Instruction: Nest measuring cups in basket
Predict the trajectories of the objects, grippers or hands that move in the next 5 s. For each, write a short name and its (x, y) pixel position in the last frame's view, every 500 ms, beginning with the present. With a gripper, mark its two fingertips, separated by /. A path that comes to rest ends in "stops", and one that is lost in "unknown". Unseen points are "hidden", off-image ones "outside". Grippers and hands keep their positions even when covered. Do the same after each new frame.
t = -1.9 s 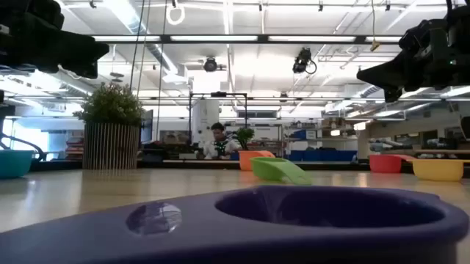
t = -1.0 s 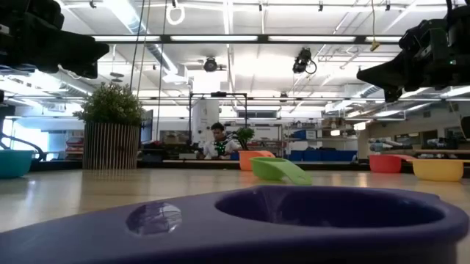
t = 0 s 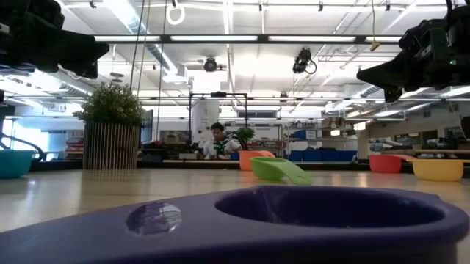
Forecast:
robot's left gripper: (108, 50)/(94, 43) (110, 52)/(98, 43) (116, 36)/(109, 26) (114, 13)/(107, 2) (124, 10)/outside (121, 15)/(119, 1) (121, 16)/(119, 1) (121, 16)/(119, 0) stops
robot's right gripper: (357, 76)/(356, 77) (357, 59)/(357, 60) (359, 42)/(359, 43) (357, 28)/(357, 28) (305, 45)/(306, 46) (264, 62)/(267, 65) (243, 97)/(249, 100) (237, 131)/(244, 133) (240, 141)/(246, 140) (245, 144)/(251, 144) (245, 144)/(251, 144)

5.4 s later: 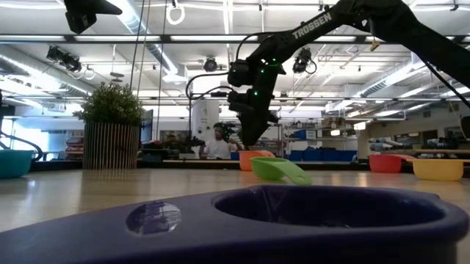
robot's left gripper: (123, 13)/outside (123, 13)/outside (123, 13)/outside (123, 13)/outside (122, 12)/outside (124, 9)/outside outside outside outside outside outside
robot's right gripper: (243, 144)/(250, 145) (247, 157)/(253, 157) (248, 157)/(248, 157) (249, 158)/(249, 158) (253, 159)/(253, 159) (250, 103)/(249, 106) (258, 30)/(258, 34) outside outside outside outside

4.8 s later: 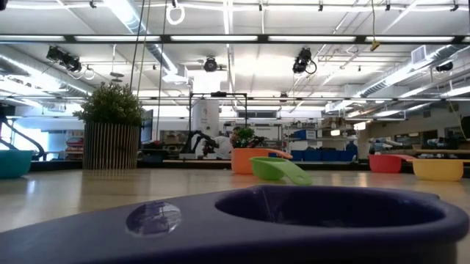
robot's left gripper: outside outside outside outside outside outside outside outside outside outside (139, 18)/(139, 18)

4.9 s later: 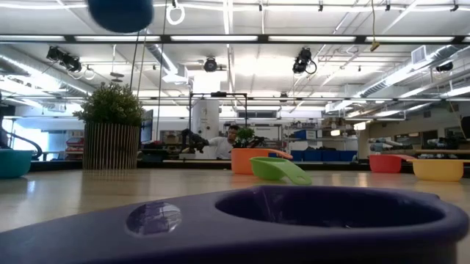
orange measuring cup: (255, 160) (255, 160) (255, 160) (255, 160) (255, 160) (248, 160) stops
blue measuring cup: (123, 7) (159, 29) (210, 65) (235, 96) (251, 126) (246, 139) (244, 151) (245, 158) stops
robot's left gripper: (128, 19)/(128, 18) (160, 44)/(160, 43) (207, 71)/(208, 71) (244, 93)/(244, 93) (246, 127)/(246, 127) (238, 139)/(238, 139) (236, 140)/(238, 139) (229, 125)/(231, 124) (244, 34)/(246, 30) outside outside

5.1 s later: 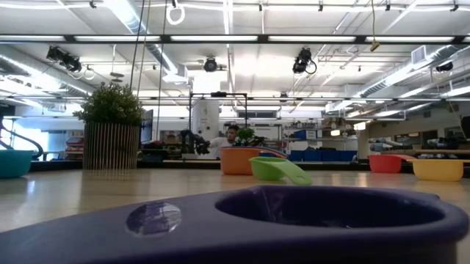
robot's right gripper: outside outside (328, 19)/(333, 25) (346, 77)/(355, 78) (361, 114)/(370, 112) (369, 138)/(378, 136) (368, 150)/(376, 147) (361, 150)/(370, 149) (368, 149)/(376, 146) (372, 149)/(380, 145) (369, 154)/(378, 151)

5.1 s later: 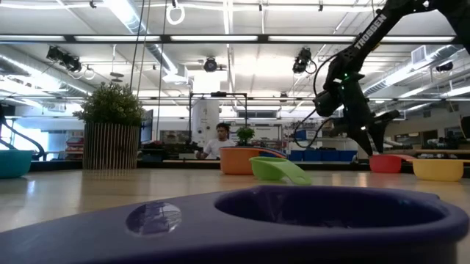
red measuring cup: (388, 163) (389, 163) (388, 163) (366, 130) (333, 109) (282, 104) (251, 113) (248, 137) (249, 142) stops
robot's right gripper: (372, 157)/(381, 154) (373, 162)/(381, 159) (374, 162)/(375, 162) (361, 137)/(362, 137) (319, 84)/(320, 84) (256, 73)/(256, 74) (241, 109)/(241, 109) (244, 135)/(244, 135) (250, 135)/(249, 136) (258, 117)/(256, 117) (271, 24)/(271, 24)

